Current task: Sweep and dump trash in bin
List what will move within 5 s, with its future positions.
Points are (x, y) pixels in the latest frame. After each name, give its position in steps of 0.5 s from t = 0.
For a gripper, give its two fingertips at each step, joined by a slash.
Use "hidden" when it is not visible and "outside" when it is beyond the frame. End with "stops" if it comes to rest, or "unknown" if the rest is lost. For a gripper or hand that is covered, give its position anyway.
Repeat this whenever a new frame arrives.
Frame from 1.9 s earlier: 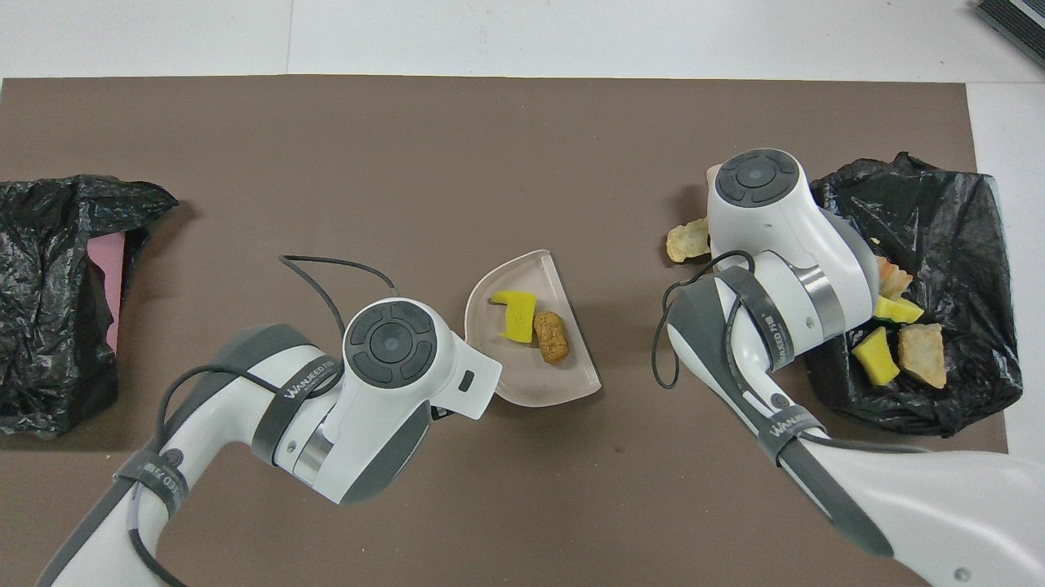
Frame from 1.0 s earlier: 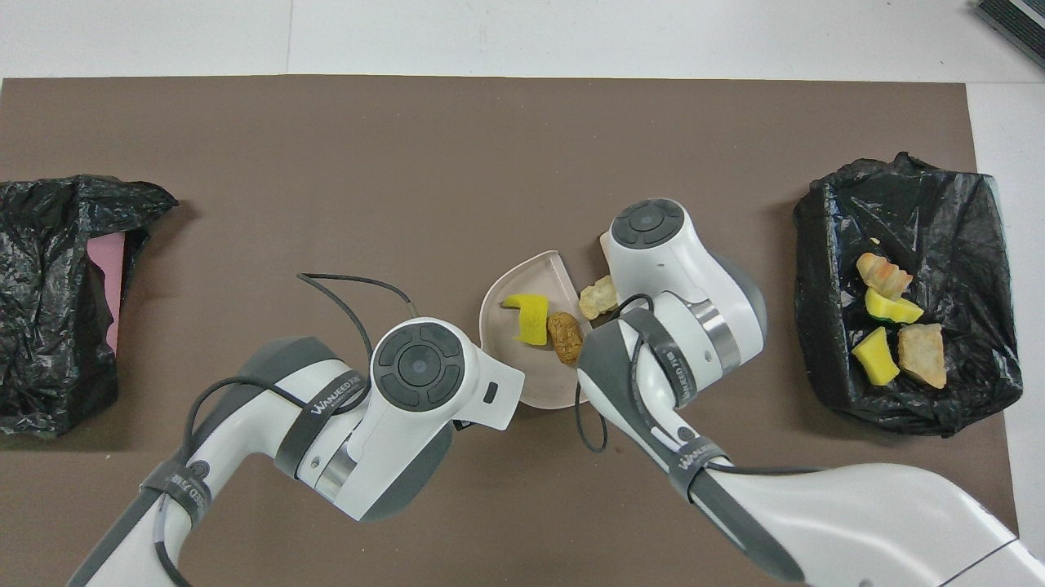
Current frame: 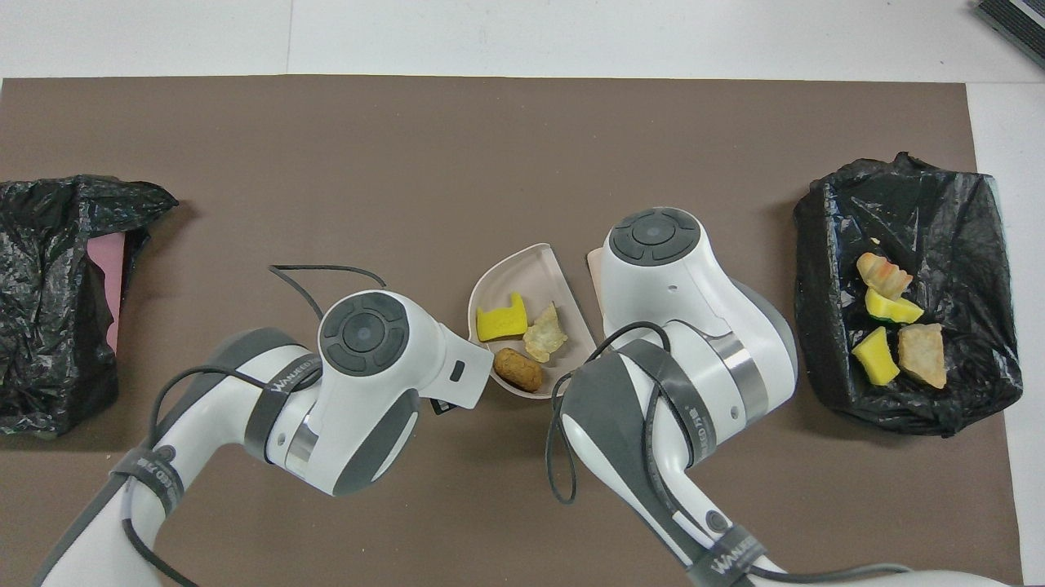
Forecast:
beige dustpan: (509, 324) (413, 293) (297, 270) (161, 270) (39, 298) (6, 319) hidden hidden hidden hidden (49, 300)
beige hand brush: (616, 310) (591, 366) (545, 447) (518, 495) (513, 500) stops
yellow L-shaped sponge scrap: (503, 318) (405, 281) (297, 254) (165, 249) (11, 280) hidden hidden hidden hidden hidden hidden
brown nugget-like scrap: (519, 370) (414, 335) (298, 313) (163, 314) (8, 348) hidden (12, 362) stops
pale cream scrap: (545, 334) (448, 302) (340, 281) (214, 282) (57, 311) (13, 326) (36, 326) (36, 326) (36, 326) (36, 326) hidden
robot's left gripper: (442, 372)/(434, 353) (346, 318)/(340, 297) (219, 280)/(217, 257) (38, 289)/(38, 264) outside outside outside outside outside outside outside
robot's right gripper: (655, 415)/(636, 420) (619, 461)/(599, 463) (549, 547)/(530, 548) (530, 575)/(511, 576) (526, 580)/(508, 581) (535, 571)/(499, 571) (566, 448)/(507, 439) (671, 319)/(603, 298) (843, 300)/(757, 280) (950, 299)/(849, 286) (967, 293)/(867, 291)

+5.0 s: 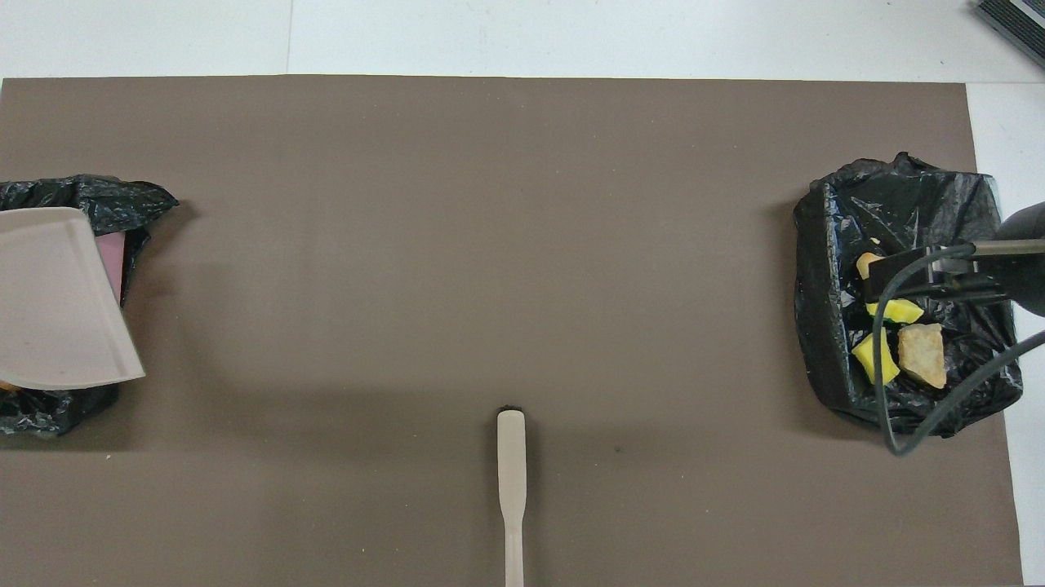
beige dustpan: (49, 300) (192, 303) (322, 315) (456, 304) (519, 295) (531, 293) stops
robot's left gripper: outside (82, 352)/(65, 328) (268, 373)/(246, 357) (429, 372)/(405, 362) (519, 350)/(497, 346) (538, 342)/(490, 339) (457, 266)/(392, 275) (354, 212)/(285, 213) (237, 206)/(162, 203) (137, 226)/(53, 226) (94, 281)/(3, 282)
robot's right gripper: (970, 292)/(871, 291) (987, 292)/(887, 290) (1008, 302)/(908, 296) (1014, 303)/(915, 296) stops

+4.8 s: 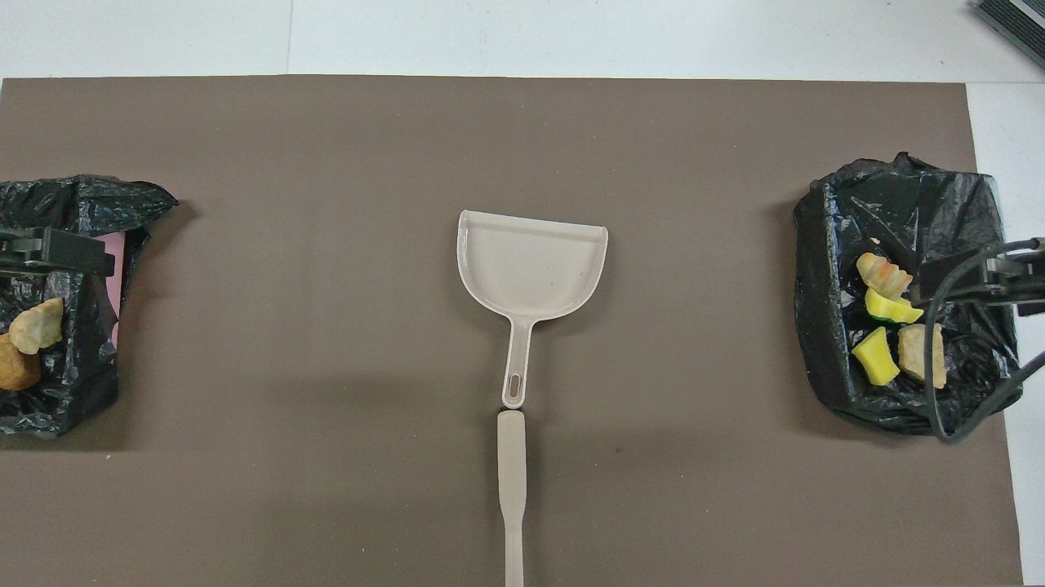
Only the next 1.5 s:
robot's left gripper: (104, 262)/(14, 263) (83, 309)/outside (62, 307)/outside (69, 299)/outside

